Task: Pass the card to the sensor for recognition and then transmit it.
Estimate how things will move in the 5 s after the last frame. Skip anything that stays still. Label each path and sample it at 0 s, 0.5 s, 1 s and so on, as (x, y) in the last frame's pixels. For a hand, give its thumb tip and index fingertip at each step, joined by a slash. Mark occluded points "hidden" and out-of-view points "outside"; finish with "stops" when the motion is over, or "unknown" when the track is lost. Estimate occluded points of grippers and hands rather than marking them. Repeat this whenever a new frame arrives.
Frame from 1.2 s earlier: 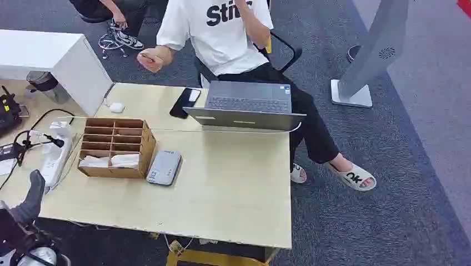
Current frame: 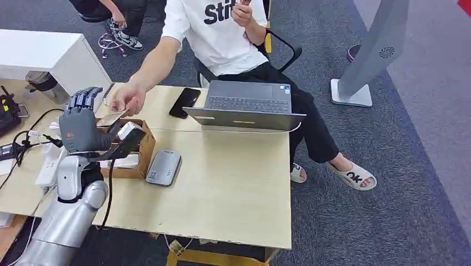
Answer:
beige printed card: (112, 118) hidden hidden hidden hidden hidden hidden hidden hidden (153, 93) (158, 96)
robot hand: (119, 122)/(100, 89) (116, 116)/(117, 105) (140, 140)/(145, 129) (157, 161)/(162, 152) (155, 167)/(161, 158) (153, 166)/(158, 158) (149, 152)/(154, 143) (141, 137)/(145, 120) (128, 121)/(132, 92) (118, 112)/(121, 73) (117, 136)/(118, 96)
human hand on the left: (118, 109)/(113, 109) (150, 88)/(144, 93) (167, 82)/(162, 87) (166, 85)/(161, 91) (167, 86)/(162, 92) (168, 87)/(162, 92) (167, 87)/(162, 92) (161, 88)/(157, 94) (152, 89)/(149, 95) (146, 90)/(144, 97) (153, 93)/(150, 100)
human hand on the right: (247, 6)/(235, 4) (263, 43)/(263, 46) (276, 77)/(284, 80) (278, 82)/(287, 85) (278, 82)/(287, 85) (279, 82)/(287, 85) (279, 82)/(287, 85) (280, 82)/(288, 85) (281, 81)/(289, 84) (278, 76)/(284, 79) (253, 57)/(256, 60)

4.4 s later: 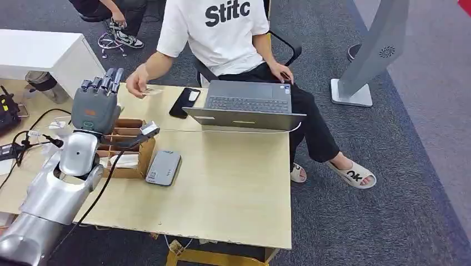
beige printed card: (152, 92) (157, 96) (162, 99) (168, 103) (177, 95) (183, 100) stops
brown card: hidden hidden hidden hidden hidden hidden (119, 167) (116, 156) (98, 111) (84, 66) (104, 58)
robot hand: (119, 107)/(121, 69) (117, 132)/(118, 91) (116, 156)/(115, 113) (114, 180)/(112, 135) (112, 179)/(108, 137) (112, 177)/(110, 145) (111, 169)/(114, 160) (109, 157)/(111, 148) (90, 112)/(94, 105) (70, 70)/(76, 61) (75, 67)/(75, 43)
human hand on the left: (144, 90)/(143, 96) (151, 93)/(149, 99) (158, 96)/(155, 102) (166, 99)/(161, 105) (173, 92)/(169, 97) (179, 98)/(172, 104) (177, 99)/(171, 105) (177, 99)/(171, 105) (154, 90)/(148, 97) (119, 73)/(112, 79) (114, 64)/(105, 67)
human hand on the right: (283, 80)/(290, 83) (258, 60)/(261, 64) (234, 41)/(233, 45) (210, 21)/(205, 26) (230, 71)/(225, 74) (229, 72)/(224, 76) stops

